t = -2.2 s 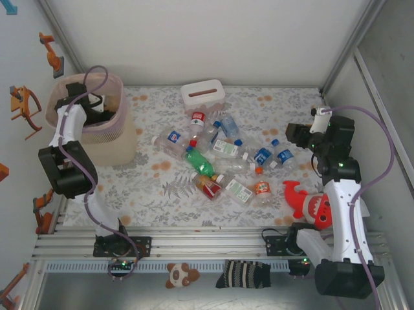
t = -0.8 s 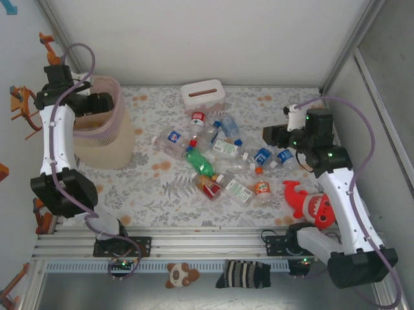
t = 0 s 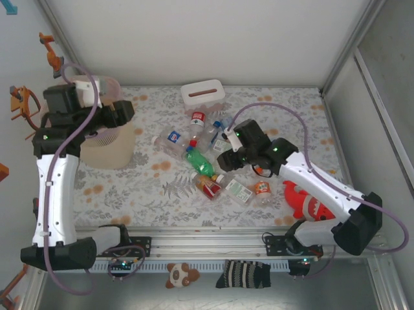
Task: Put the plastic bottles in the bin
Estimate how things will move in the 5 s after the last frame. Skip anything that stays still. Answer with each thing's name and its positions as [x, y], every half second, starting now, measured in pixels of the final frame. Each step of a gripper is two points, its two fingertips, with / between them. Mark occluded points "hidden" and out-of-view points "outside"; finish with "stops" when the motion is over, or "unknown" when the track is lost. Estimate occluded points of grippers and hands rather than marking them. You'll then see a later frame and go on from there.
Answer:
amber bottle with red label: [206, 185] [206, 185] [206, 186] [205, 188] [200, 180] [193, 161] [191, 149] [189, 137] [159, 114] [105, 96] [79, 106]
robot's left gripper: [114, 107]/[132, 106] [144, 149]/[159, 147] [144, 158]/[159, 155] [144, 158]/[159, 154] [146, 156]/[160, 151] [153, 130]/[164, 127] [182, 131]/[194, 131] [188, 131]/[197, 132] [158, 110]/[169, 109] [97, 87]/[110, 82] [69, 105]/[78, 95]
robot's right gripper: [221, 161]/[234, 154] [210, 183]/[221, 174] [204, 192]/[215, 182] [203, 199]/[214, 188] [200, 194]/[210, 185] [192, 167]/[203, 159] [188, 154]/[199, 144] [187, 151]/[200, 140] [196, 145]/[216, 131] [209, 141]/[230, 127] [227, 135]/[250, 123]

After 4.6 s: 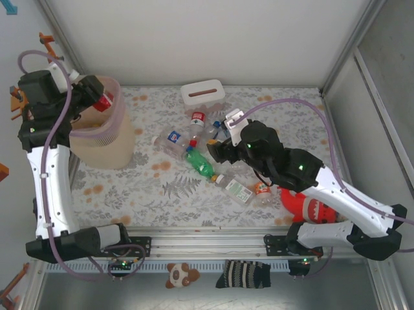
amber bottle with red label: [93, 93] [76, 109] [77, 116] [80, 118] [80, 113] hidden hidden hidden hidden hidden hidden
robot's left gripper: [85, 89]/[98, 82] [70, 111]/[78, 100] [70, 123]/[77, 110] [73, 126]/[79, 112] [75, 121]/[80, 106] [88, 134]/[94, 117] [87, 135]/[94, 113] [81, 120]/[89, 96] [91, 110]/[102, 91] [103, 108]/[112, 95] [108, 111]/[118, 99]
robot's right gripper: [212, 140]/[234, 126] [229, 134]/[253, 122] [232, 133]/[256, 122] [232, 132]/[256, 121] [232, 132]/[256, 121] [234, 133]/[258, 122] [235, 132]/[259, 123] [240, 142]/[261, 136] [251, 164]/[271, 162] [255, 187]/[274, 188] [260, 195]/[277, 197]

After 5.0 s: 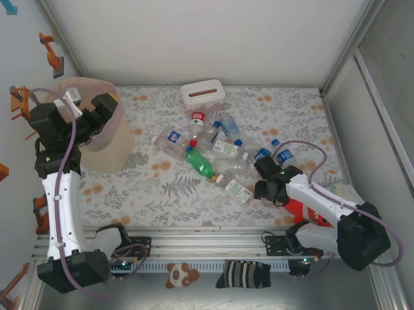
bottle with orange cap and label: [266, 189] [266, 189] [268, 181] [256, 151] [247, 137] [242, 132] [236, 136] [200, 163] [165, 190] [151, 206] [159, 207]
robot's left gripper: [108, 111]/[118, 99] [113, 112]/[123, 101] [121, 112]/[131, 102] [156, 105]/[166, 105] [205, 111]/[213, 122] [240, 114]/[246, 127] [245, 120]/[249, 131] [238, 116]/[242, 126] [219, 111]/[227, 118] [185, 127]/[200, 129] [145, 156]/[160, 149]
robot's right gripper: [260, 195]/[277, 197] [257, 194]/[273, 197] [262, 188]/[276, 191] [251, 159]/[264, 159] [236, 146]/[245, 141] [235, 143]/[244, 138] [236, 143]/[244, 138] [238, 146]/[253, 138] [240, 148]/[256, 143] stops

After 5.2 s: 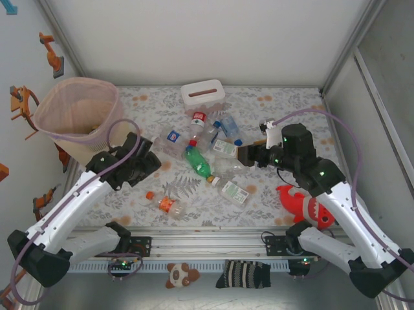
bottle with orange cap and label: [166, 204] [166, 204] [167, 204] [169, 201] [167, 190] [150, 157] [125, 115] [96, 99] [86, 105] [88, 114] [88, 114]
robot's left gripper: [139, 173]/[154, 163] [141, 197]/[152, 183] [150, 199]/[156, 188] [151, 197]/[155, 189] [150, 189]/[152, 183] [133, 148]/[137, 144] [107, 88]/[114, 87] [58, 71]/[65, 67] [75, 102]/[79, 97] [84, 113]/[87, 107] [81, 114]/[87, 101]

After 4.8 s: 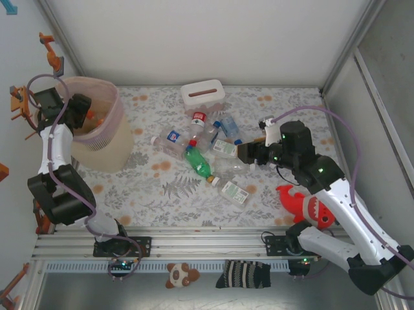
clear bottle with white cap and green-white label: [232, 191] [232, 191] [232, 191] [232, 191] [232, 191] [231, 191] [230, 190] [229, 188] [223, 178] [216, 159] [212, 147]
robot's left gripper: [82, 114]/[88, 102] [75, 109]/[83, 95] [78, 100]/[86, 89] [104, 116]/[112, 107] [103, 120]/[112, 111] [93, 106]/[104, 97] [91, 105]/[103, 96] [91, 106]/[103, 97] [100, 108]/[111, 101] [141, 104]/[154, 105] [177, 109]/[185, 131]
robot's right gripper: [238, 147]/[254, 143] [237, 147]/[253, 143] [235, 152]/[250, 148] [220, 170]/[232, 164] [212, 184]/[221, 175] [209, 186]/[217, 177] [211, 189]/[218, 180] [212, 187]/[218, 180] [201, 167]/[208, 160] [201, 141]/[209, 136] [204, 131]/[211, 124]

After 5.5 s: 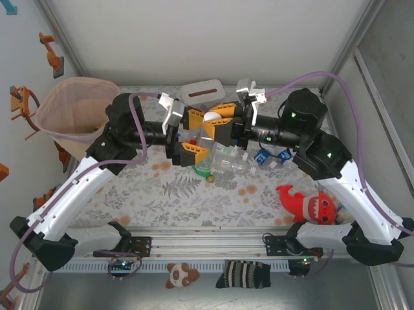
clear bottle with white cap and green-white label: [208, 139] [210, 138] [211, 136] [194, 110] [142, 79] [81, 85] [85, 119] [85, 121] [84, 124] [84, 127] [85, 128]
robot's left gripper: [210, 125]/[206, 154] [213, 135]/[208, 157] [213, 137]/[208, 155] [203, 120]/[207, 136] [139, 86]/[155, 90] [76, 95]/[89, 84] [82, 124]/[89, 110] [90, 136]/[96, 122] [88, 135]/[95, 115] [87, 119]/[94, 99] [92, 103]/[103, 88]
robot's right gripper: [206, 124]/[209, 115] [211, 120]/[214, 111] [210, 121]/[216, 108] [226, 120]/[239, 102] [231, 116]/[248, 102] [231, 118]/[249, 104] [232, 118]/[250, 104] [240, 121]/[258, 107] [241, 120]/[260, 107] [224, 128]/[243, 117] [212, 150]/[225, 143]

